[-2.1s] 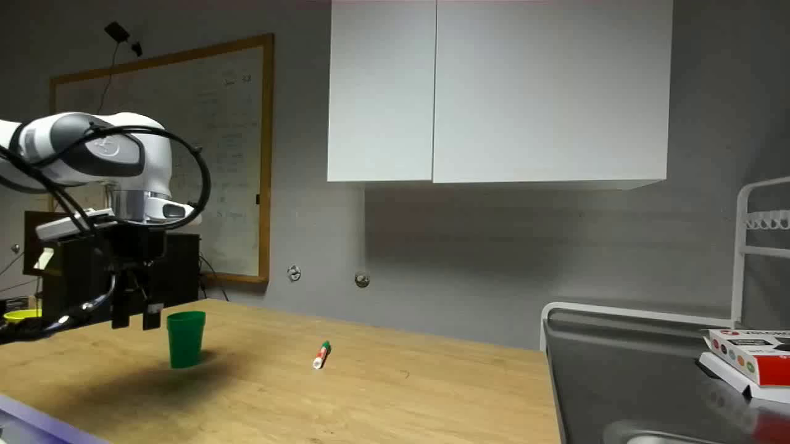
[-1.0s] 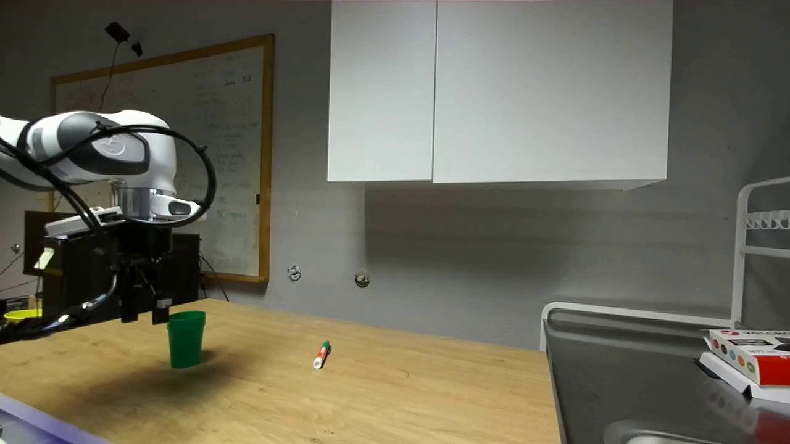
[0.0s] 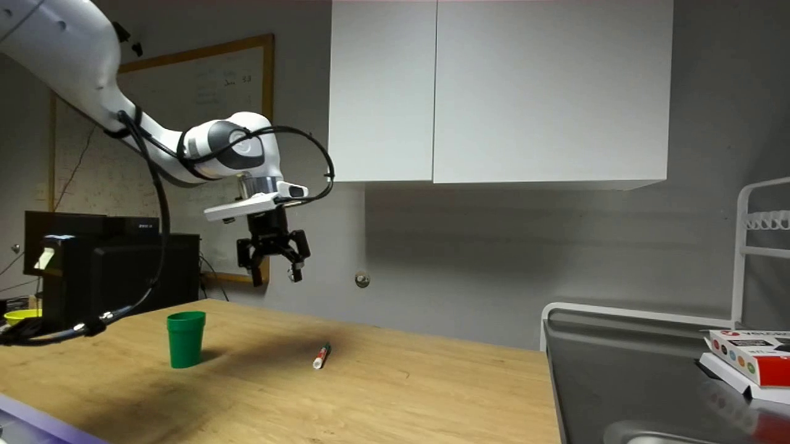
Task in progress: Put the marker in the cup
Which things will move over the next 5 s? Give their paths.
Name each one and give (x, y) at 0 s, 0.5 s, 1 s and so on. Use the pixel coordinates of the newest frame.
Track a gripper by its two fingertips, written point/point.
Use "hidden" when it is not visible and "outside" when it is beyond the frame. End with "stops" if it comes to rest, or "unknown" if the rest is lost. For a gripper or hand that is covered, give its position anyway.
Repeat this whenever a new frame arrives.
marker with green cap: (322, 355) (322, 355) (322, 355) (322, 355) (325, 355) (328, 355) (329, 355) (331, 354) (325, 343) (303, 312) (276, 286)
gripper: (298, 281)/(261, 286) (326, 309)/(286, 311) (331, 328)/(294, 329) (341, 346)/(304, 346) (342, 354)/(315, 353) (338, 358)/(322, 358) (343, 357)/(319, 357) (336, 357)/(328, 357) (335, 347)/(327, 348) (315, 312)/(308, 312) (282, 287)/(277, 287)

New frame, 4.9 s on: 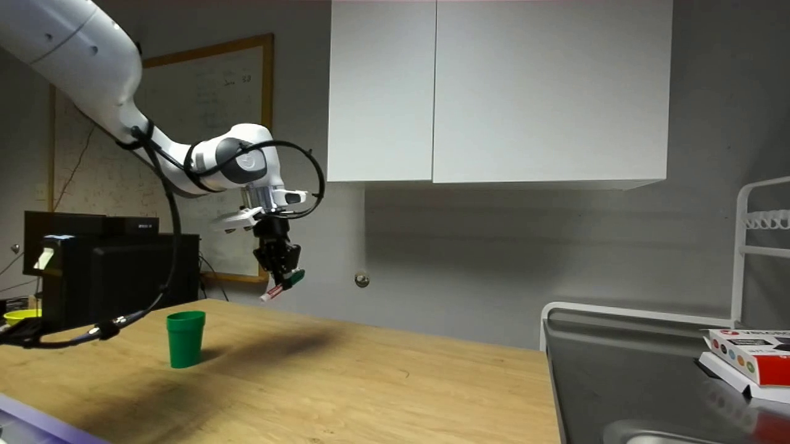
marker with green cap: (284, 285) (223, 291) (157, 292) (143, 284) (145, 279) (164, 279) (175, 294) (178, 298) stops
gripper: (288, 289)/(282, 289) (228, 295)/(222, 296) (164, 295)/(156, 297) (153, 286)/(141, 288) (154, 280)/(142, 282) (175, 281)/(164, 283) (183, 297)/(173, 298) stops

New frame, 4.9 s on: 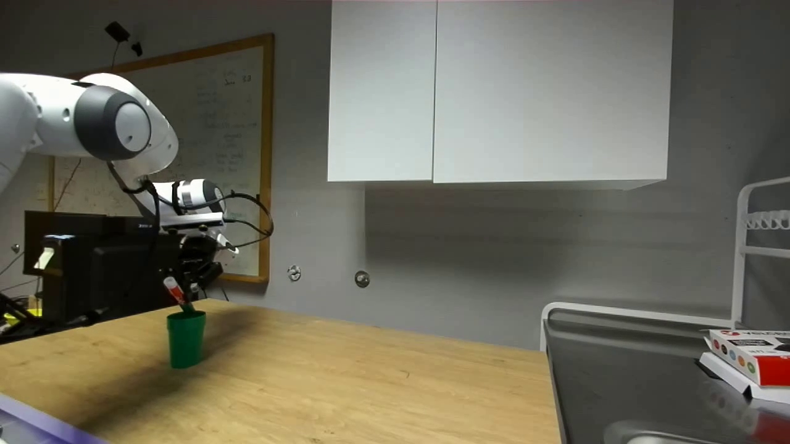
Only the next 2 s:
marker with green cap: (180, 297) (180, 300) (181, 314) (188, 336) (188, 337)
gripper: (185, 299)/(175, 300) (185, 302)/(175, 303) (187, 307)/(170, 310) (199, 299)/(157, 305) (202, 279)/(158, 288)

